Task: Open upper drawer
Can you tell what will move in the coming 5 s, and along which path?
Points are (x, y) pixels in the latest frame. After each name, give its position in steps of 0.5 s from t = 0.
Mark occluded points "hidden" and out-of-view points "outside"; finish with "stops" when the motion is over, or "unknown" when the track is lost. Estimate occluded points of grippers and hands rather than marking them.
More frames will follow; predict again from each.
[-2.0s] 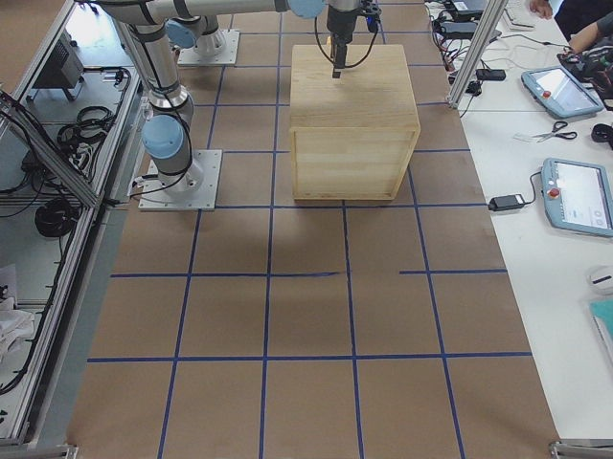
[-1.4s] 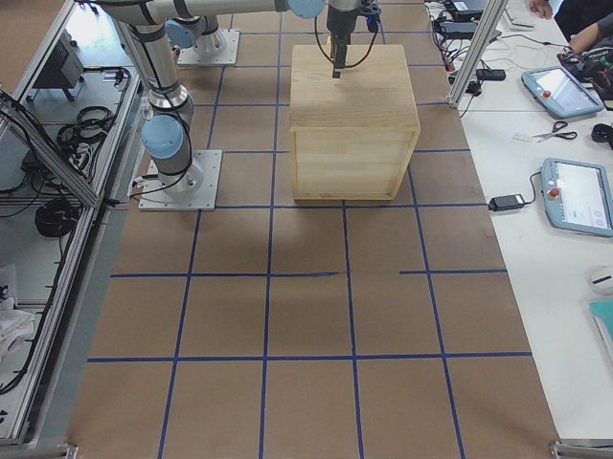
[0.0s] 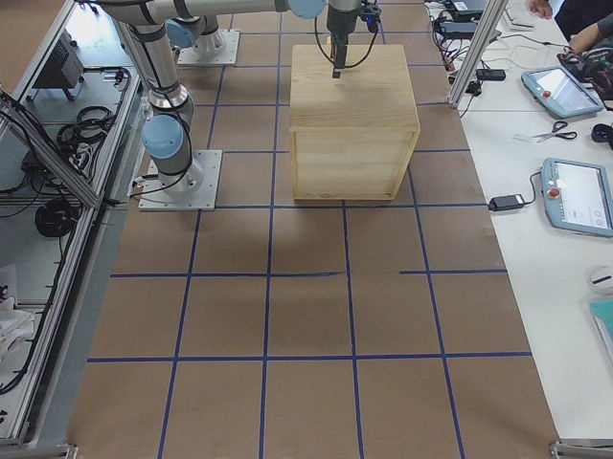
wooden upper drawer: hidden hidden (350, 82) (349, 77) (349, 72) (348, 66) (348, 61) (348, 57) stops

